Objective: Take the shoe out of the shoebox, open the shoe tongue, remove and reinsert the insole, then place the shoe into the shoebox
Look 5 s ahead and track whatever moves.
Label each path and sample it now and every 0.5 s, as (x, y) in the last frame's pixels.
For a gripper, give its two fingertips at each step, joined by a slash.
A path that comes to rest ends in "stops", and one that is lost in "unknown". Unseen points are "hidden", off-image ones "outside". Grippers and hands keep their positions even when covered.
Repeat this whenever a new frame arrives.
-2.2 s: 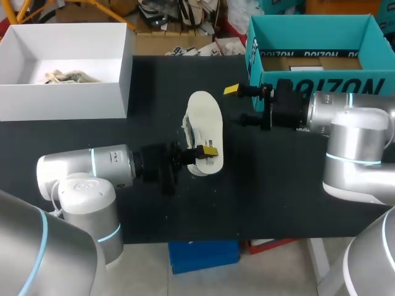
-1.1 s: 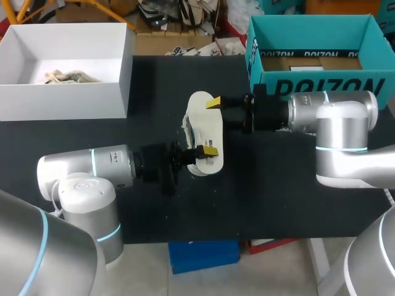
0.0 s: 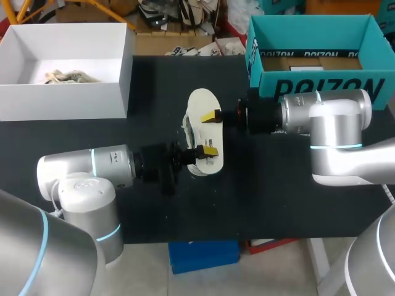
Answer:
robot's left gripper: (217, 153)/(217, 155) (213, 148)/(209, 159) (199, 138)/(185, 160) (206, 136)/(184, 152) (224, 125)/(196, 135) (232, 129)/(199, 135) (230, 130)/(193, 133) (236, 128)/(199, 130) (231, 112)/(195, 114) (226, 95)/(192, 98) (221, 79)/(189, 83)

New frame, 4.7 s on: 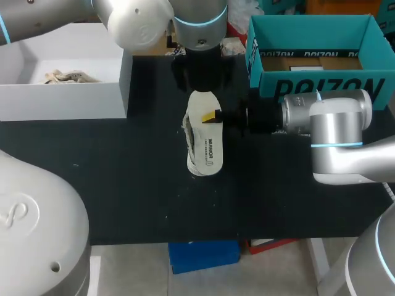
robot's left gripper: (224, 87)/(190, 90) (219, 74)/(187, 78) (221, 77)/(189, 81) (219, 99)/(186, 103) (219, 124)/(184, 128) (224, 139)/(188, 144) (213, 131)/(180, 141) (200, 125)/(175, 140) (190, 121)/(180, 142) (187, 126)/(183, 148) (181, 136)/(182, 157)

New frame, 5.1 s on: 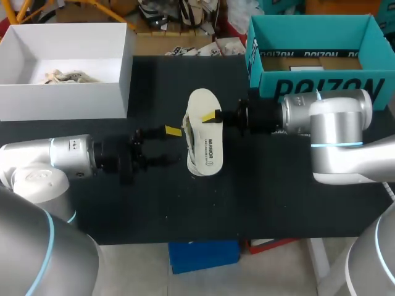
white insole: (206, 131) (206, 131) (206, 131) (203, 135) (198, 143) (193, 151) (182, 163) (169, 176) (167, 179) (181, 165) (190, 159)
robot's left gripper: (181, 135)/(181, 156) (187, 128)/(187, 149) (201, 124)/(200, 141) (206, 129)/(206, 134) (206, 133)/(206, 134) (196, 151)/(196, 152) (180, 163)/(179, 164) (169, 176)/(168, 177) (167, 180)/(166, 181) (181, 167)/(180, 168) (190, 160)/(189, 161)
robot's right gripper: (201, 120)/(201, 121) (201, 120)/(201, 121) (201, 120)/(201, 121) (201, 120)/(201, 121) (202, 117)/(203, 123) (206, 113)/(212, 134) (220, 119)/(228, 142) (230, 132)/(241, 156) (235, 134)/(245, 157) stops

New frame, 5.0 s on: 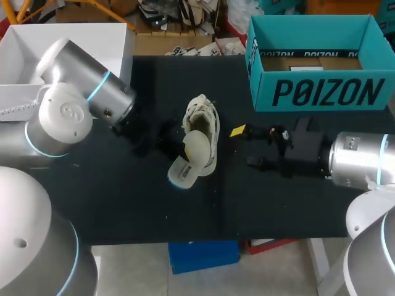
white insole: (190, 159) (194, 152) (199, 145) (200, 141) (201, 139) (200, 140) (200, 141) (201, 139) (201, 137) (202, 133) (203, 129)
robot's left gripper: (190, 160)/(189, 161) (194, 155)/(193, 155) (200, 148)/(199, 149) (201, 143)/(201, 144) (209, 139)/(200, 146) (207, 141)/(195, 151) (198, 154)/(194, 157) (197, 153)/(195, 154) (199, 151)/(197, 152) (201, 144)/(200, 145) (203, 140)/(202, 142)

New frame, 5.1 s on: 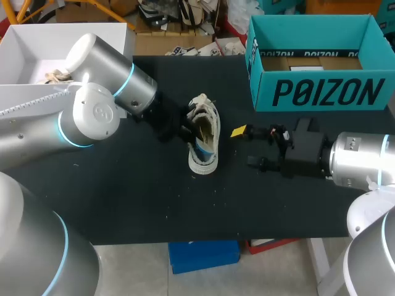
robot's left gripper: (204, 140)/(202, 141) (211, 135)/(195, 149) (200, 139)/(196, 142) (194, 145)/(194, 145) (197, 149)/(197, 149) (197, 152)/(197, 152) (199, 155)/(199, 155) (203, 151)/(203, 151) (200, 132)/(200, 132) (194, 116)/(194, 116) (202, 118)/(202, 118)

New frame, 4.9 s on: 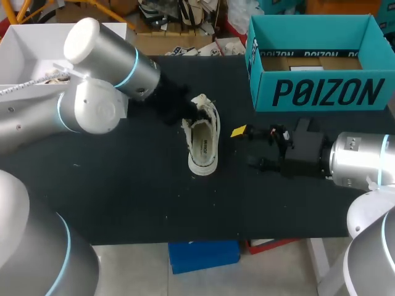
white sneaker: (202, 134) (202, 134) (202, 134) (202, 134) (202, 134) (202, 134) (203, 134) (204, 134) (199, 116) (191, 88) (186, 70)
white insole: (202, 135) (202, 135) (202, 135) (202, 135) (202, 135) (202, 135) (203, 135) (204, 135) (200, 118) (192, 90) (187, 73)
robot's left gripper: (199, 117)/(199, 117) (201, 129)/(201, 129) (193, 120)/(192, 121) (181, 115)/(172, 119) (187, 122)/(176, 125) (190, 129)/(179, 131) (194, 135)/(184, 137) (193, 137)/(192, 137) (199, 125)/(198, 125) (192, 95)/(190, 96) (164, 66)/(163, 66)

